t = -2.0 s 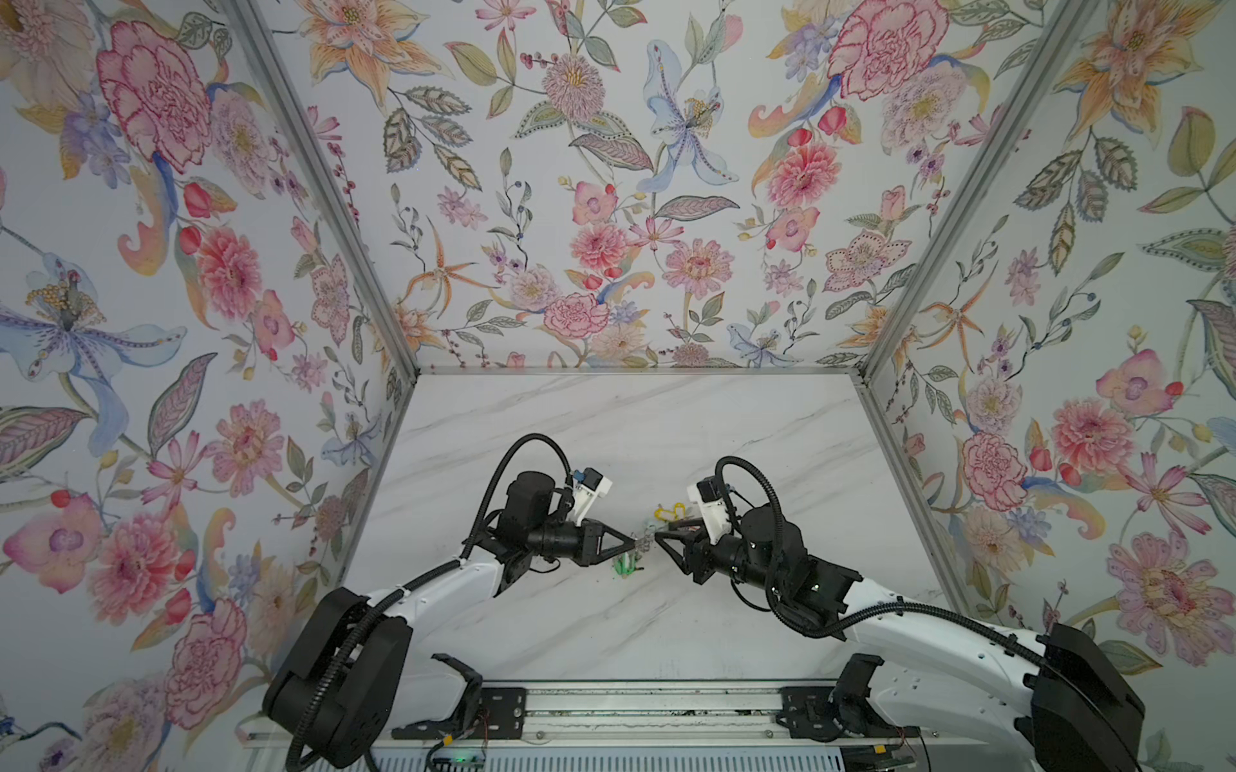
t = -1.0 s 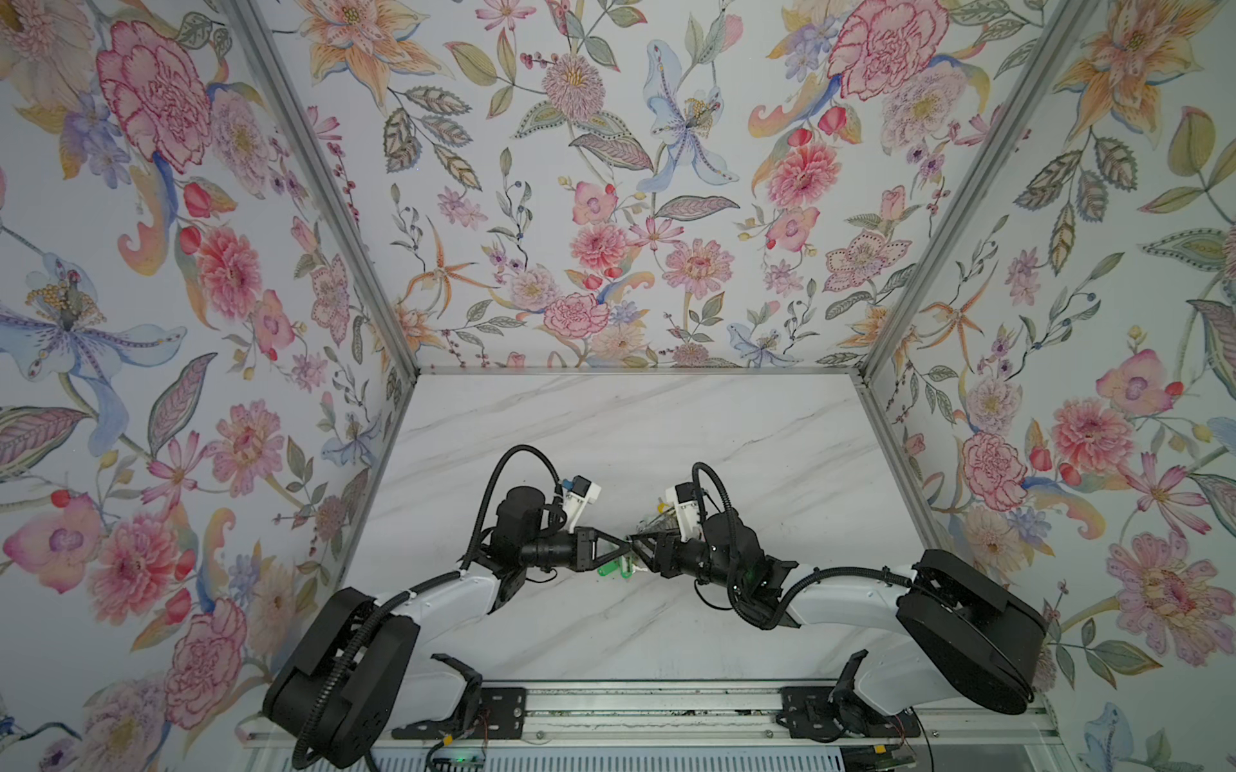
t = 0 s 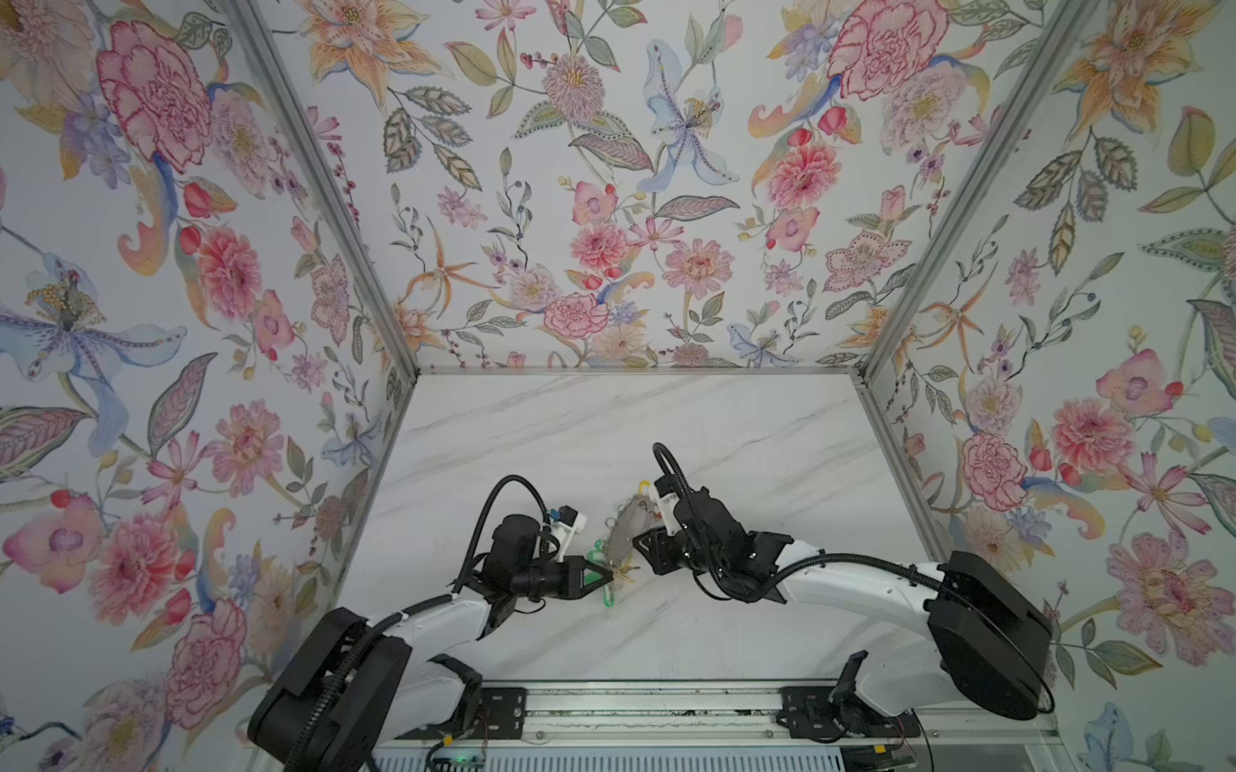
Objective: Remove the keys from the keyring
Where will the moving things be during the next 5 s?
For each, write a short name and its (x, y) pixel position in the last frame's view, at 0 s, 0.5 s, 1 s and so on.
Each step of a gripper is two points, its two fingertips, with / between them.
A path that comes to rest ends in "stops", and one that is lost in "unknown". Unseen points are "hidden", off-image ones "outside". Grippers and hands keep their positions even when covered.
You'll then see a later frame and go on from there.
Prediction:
key with green tag: (608, 591) (599, 596) (594, 594) (590, 584) (588, 580) stops
robot's left gripper: (611, 576)/(612, 576) (602, 582)/(603, 582) (597, 581)/(598, 581) (594, 566)/(595, 566) (593, 563)/(594, 563) stops
robot's right gripper: (634, 539)/(641, 537) (616, 565)/(627, 559) (603, 564)/(616, 561) (614, 571)/(624, 560) (607, 574)/(611, 564) (596, 571)/(599, 563) (598, 570)/(601, 564) (596, 567)/(599, 561) stops

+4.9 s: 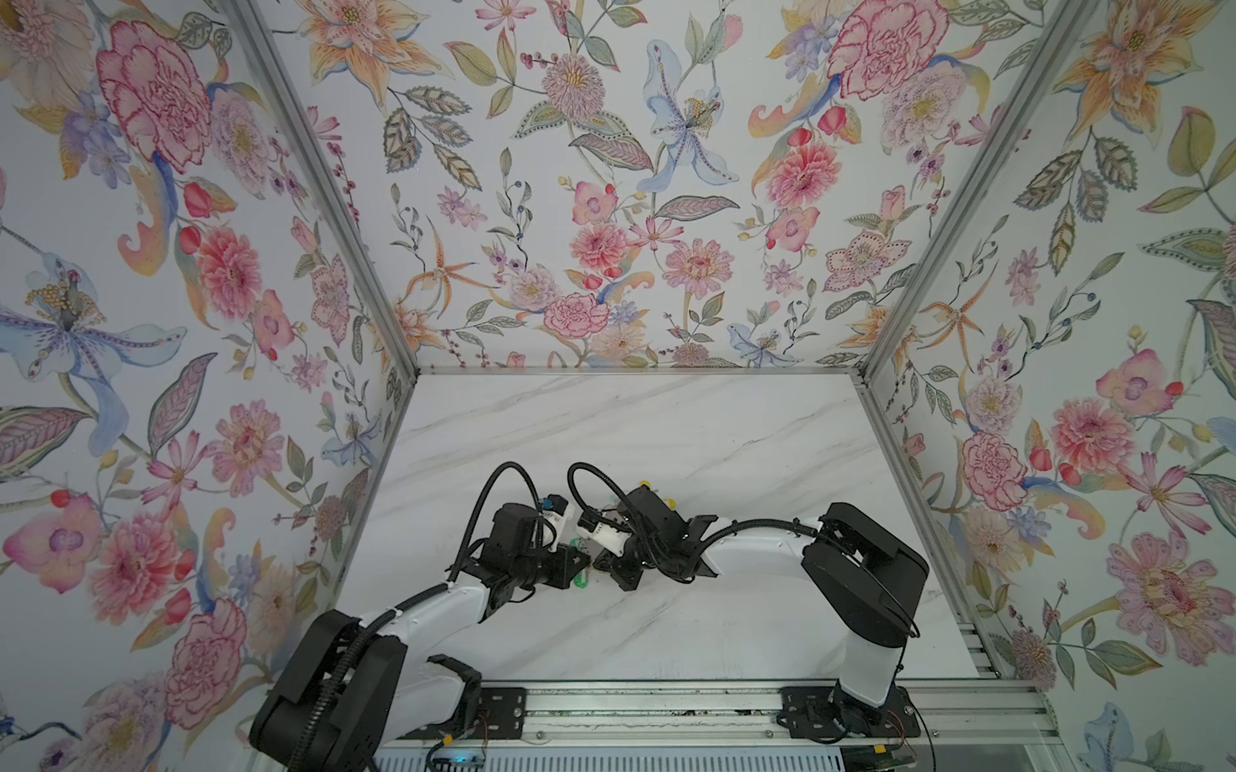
robot's right gripper: (596, 562)/(596, 561) (591, 556)/(591, 556) (588, 552)/(588, 552) (589, 548)/(589, 548) (607, 555)/(615, 547) (609, 561)/(619, 551) (588, 584)/(603, 567) (586, 575)/(601, 562) (589, 566)/(596, 560) (584, 558)/(593, 551) (588, 552)/(591, 550)

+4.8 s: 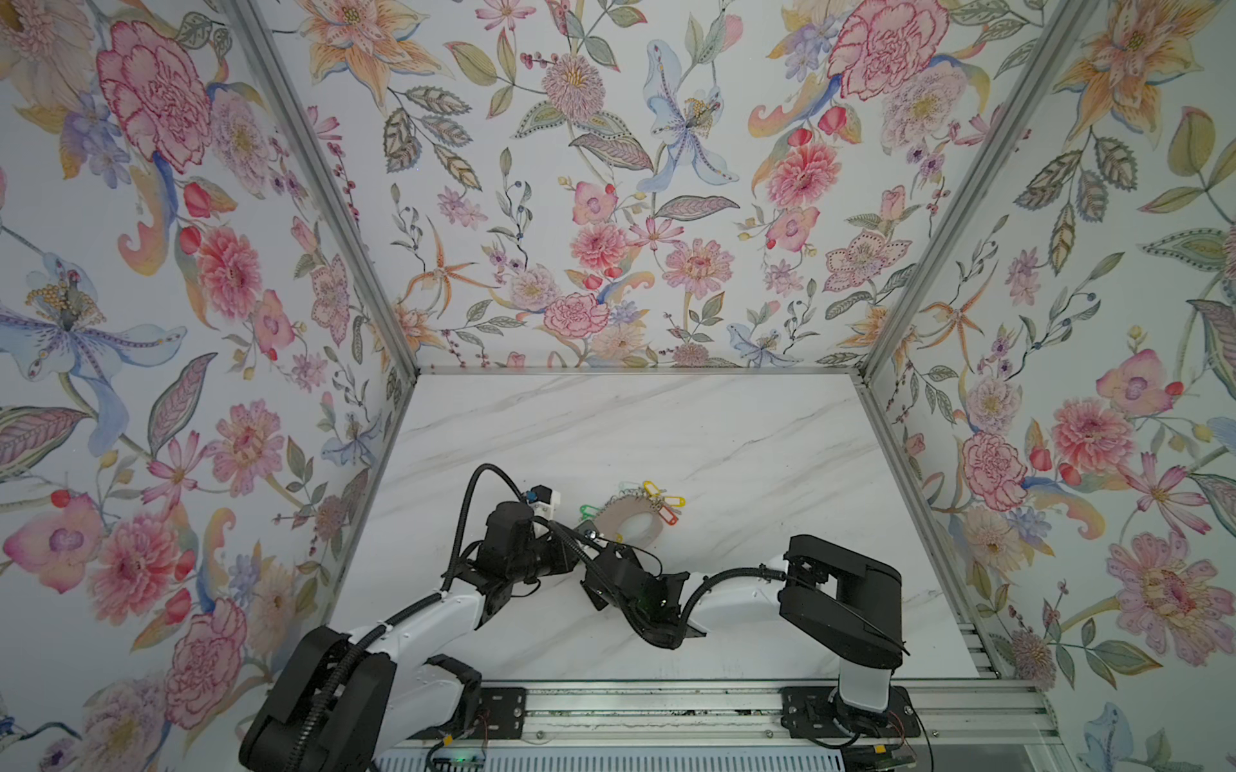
robot's right gripper: (586, 553)/(590, 550) (590, 553)/(591, 551) (593, 551)/(593, 550) (599, 555)/(599, 554) (618, 553)/(618, 553) (614, 554)/(614, 554) (613, 556)/(613, 556) (606, 550)/(607, 550) stops

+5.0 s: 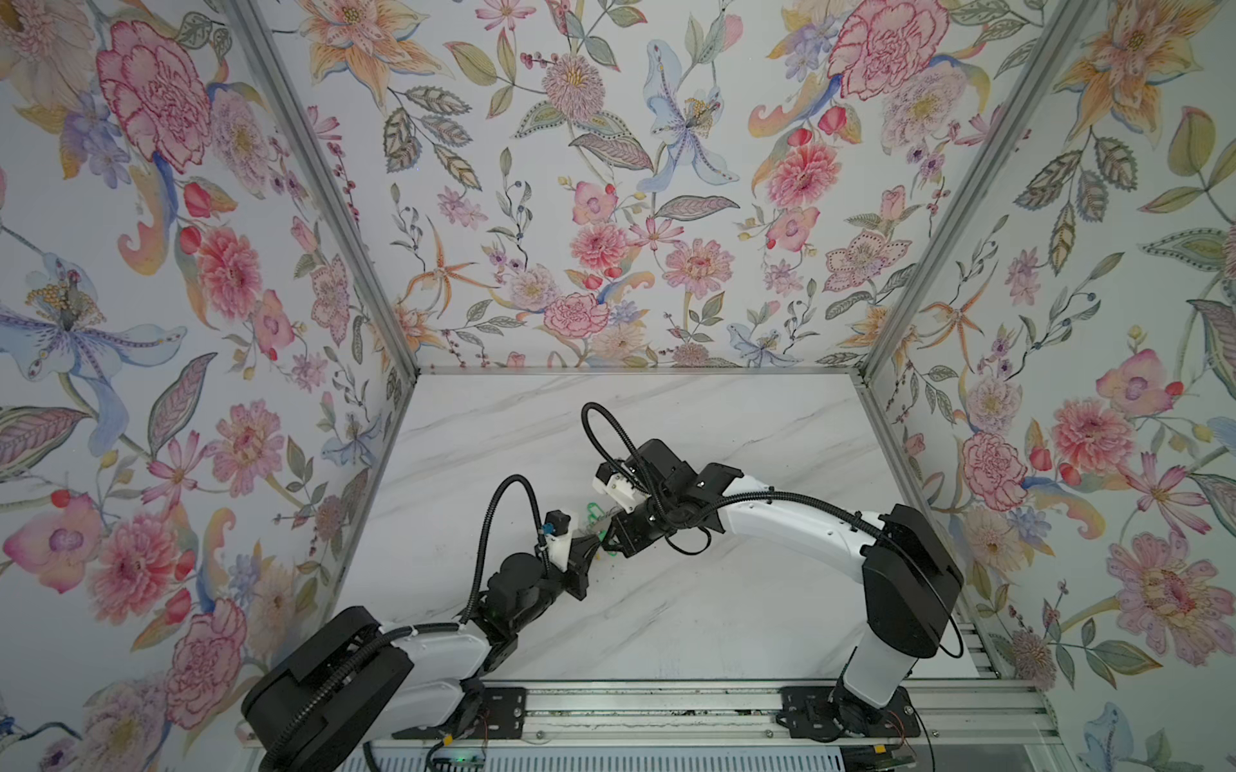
key with green tag: (605, 544) (605, 544) (608, 543) (614, 539) (621, 535) (620, 537) (618, 541) (616, 544) (616, 541) (630, 531) (647, 532)
robot's left gripper: (597, 538)/(601, 540) (594, 536)/(607, 543) (602, 538)/(603, 538) (603, 536)/(603, 537) (603, 535)/(604, 536) (606, 536)/(607, 536) (607, 536)/(607, 536) (600, 539)/(608, 545) (598, 538)/(606, 544) (596, 529)/(611, 541) (624, 519)/(639, 538)
robot's right gripper: (604, 544)/(604, 544) (605, 545)/(605, 545) (607, 546)/(607, 546) (613, 538)/(613, 538) (618, 535)/(618, 535) (624, 536)/(624, 536) (613, 545)/(614, 545) (613, 551)/(613, 551) (611, 545)/(611, 545) (627, 535)/(627, 535) (647, 537)/(647, 537)

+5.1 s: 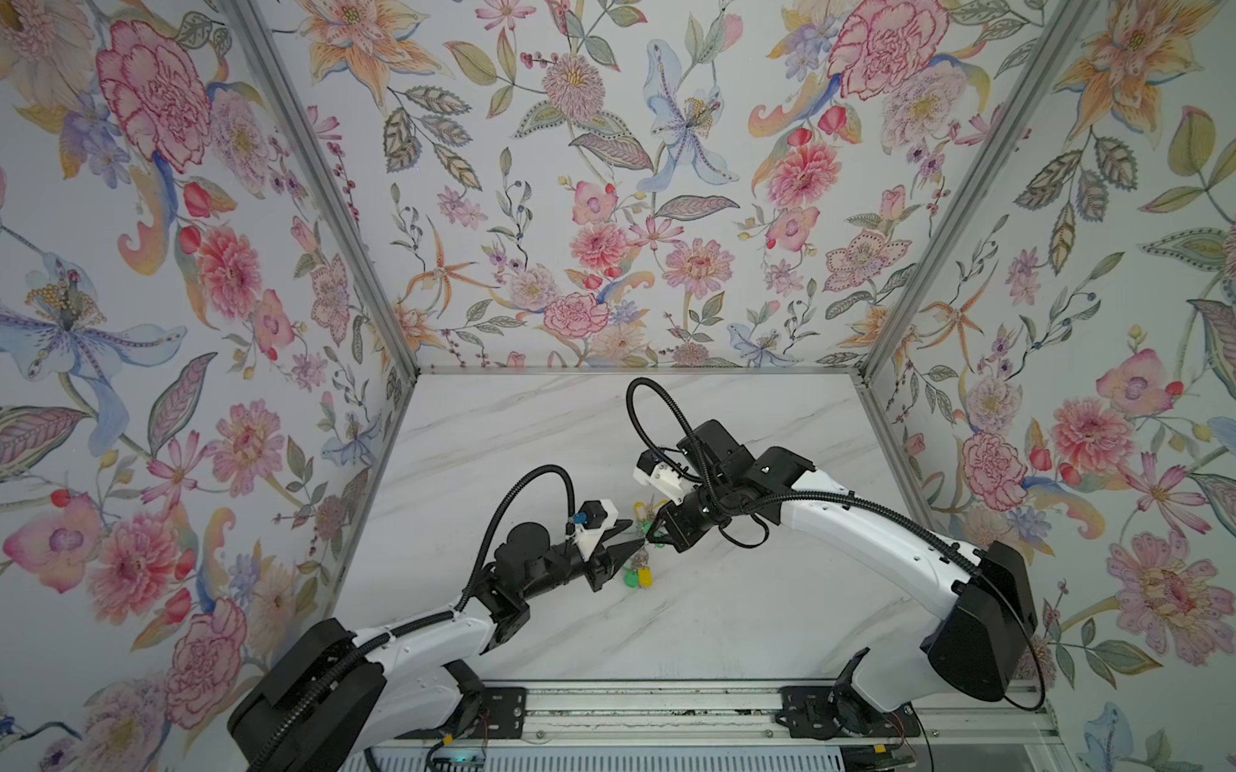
key with green tag: (651, 533) (653, 533) (653, 537) (658, 531) (661, 529) (664, 523) (670, 514) (666, 509) (661, 508) stops
robot's left gripper: (631, 524)/(643, 541) (636, 528)/(648, 549) (637, 530)/(642, 539) (639, 534)/(639, 534) (638, 529)/(638, 529) (641, 524)/(641, 524) (648, 512)/(648, 512) (653, 509)/(653, 509) (652, 508)/(653, 509) (650, 511)/(650, 511) (641, 516)/(641, 517)
robot's right gripper: (649, 536)/(649, 536) (650, 538)/(650, 538) (646, 544)/(646, 544) (651, 537)/(651, 537) (660, 535)/(660, 534) (662, 530)/(663, 530) (665, 517)/(665, 517) (664, 513)/(664, 513) (657, 512)/(658, 512) (649, 518)/(649, 517) (643, 520)/(643, 520)

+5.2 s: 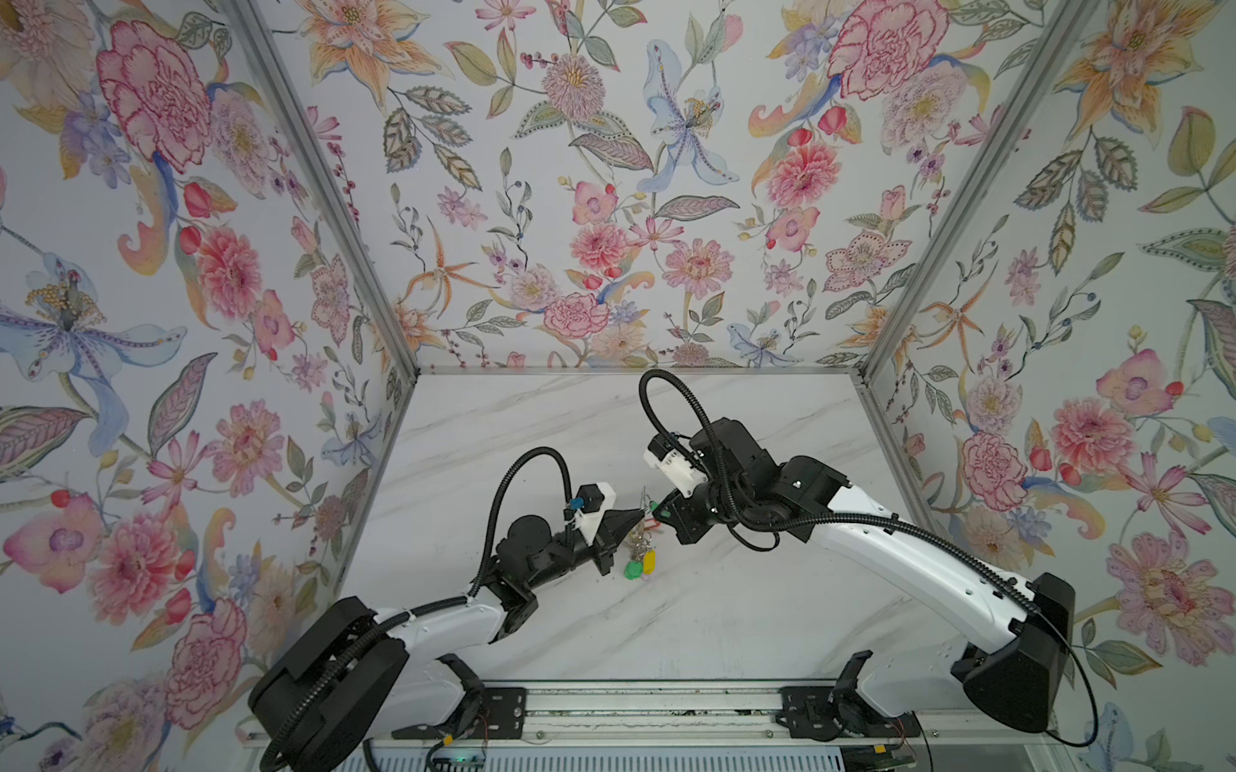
key with green tag: (659, 511) (666, 510) (669, 511) (664, 515) (654, 520) (648, 524) (640, 528) (628, 534) (622, 536) (613, 540) (610, 540)
robot's left gripper: (641, 513)/(641, 514) (642, 514)/(643, 515) (641, 514)/(641, 515) (633, 517)/(634, 517) (623, 518)/(624, 518) (616, 517)/(617, 517) (613, 515)/(613, 515) (606, 517)/(607, 518) (600, 516)/(600, 516) stops
robot's right gripper: (655, 514)/(655, 514) (665, 513)/(665, 513) (665, 514)/(665, 514) (660, 520)/(661, 520) (649, 525)/(650, 525) (642, 527)/(642, 527) (632, 535)/(632, 535) (620, 542)/(620, 542) (614, 541)/(614, 541) (605, 545)/(605, 545) (599, 547)/(599, 547)

